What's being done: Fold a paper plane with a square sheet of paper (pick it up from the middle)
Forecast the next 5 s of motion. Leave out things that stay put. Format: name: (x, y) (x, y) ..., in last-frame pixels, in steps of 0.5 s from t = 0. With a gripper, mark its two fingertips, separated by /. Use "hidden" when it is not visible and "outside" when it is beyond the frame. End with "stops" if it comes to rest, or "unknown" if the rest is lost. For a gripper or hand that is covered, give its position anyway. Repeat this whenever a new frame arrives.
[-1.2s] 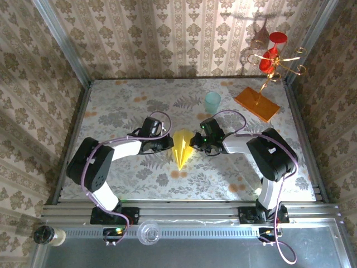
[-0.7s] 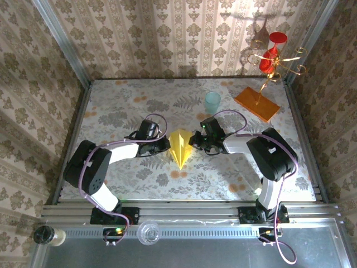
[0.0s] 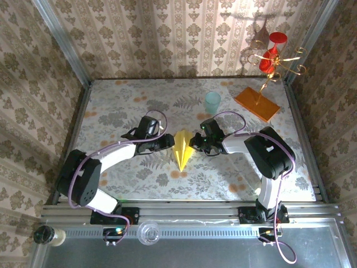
yellow paper plane: (183, 148) (183, 148) (183, 148) (184, 149) (183, 149) (183, 149) (183, 148) (183, 144) (179, 134) (175, 124) (175, 121)
robot's left gripper: (168, 144)/(174, 142) (175, 153)/(182, 152) (182, 155)/(189, 155) (180, 157)/(189, 159) (180, 156)/(187, 157) (179, 155)/(184, 156) (181, 155)/(184, 156) (182, 155)/(184, 156) (176, 148)/(176, 148) (171, 126)/(172, 126) (170, 129)/(174, 130)
robot's right gripper: (191, 144)/(191, 144) (191, 144)/(191, 144) (191, 144)/(191, 144) (191, 144)/(191, 144) (191, 144)/(191, 144) (191, 144)/(191, 144) (191, 144)/(191, 144) (191, 144)/(192, 144) (200, 136)/(208, 141) (211, 137)/(221, 143) (214, 137)/(224, 143)

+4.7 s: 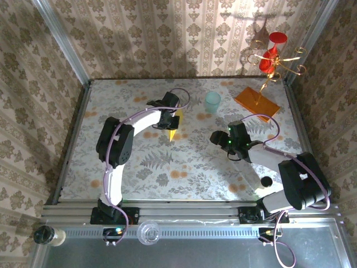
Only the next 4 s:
robot's left gripper: (172, 127)/(173, 127) (170, 129)/(174, 129) (169, 128)/(176, 129) (169, 127)/(176, 127) (163, 113)/(174, 113) (110, 128)/(130, 122) (92, 141)/(111, 133) (103, 129)/(122, 126) (107, 127)/(127, 127)
robot's right gripper: (214, 137)/(224, 143) (213, 139)/(223, 145) (212, 140)/(222, 146) (211, 138)/(221, 144) (214, 130)/(225, 136) (242, 118)/(262, 125) (254, 126)/(275, 132) (243, 124)/(262, 125) (240, 124)/(259, 125)

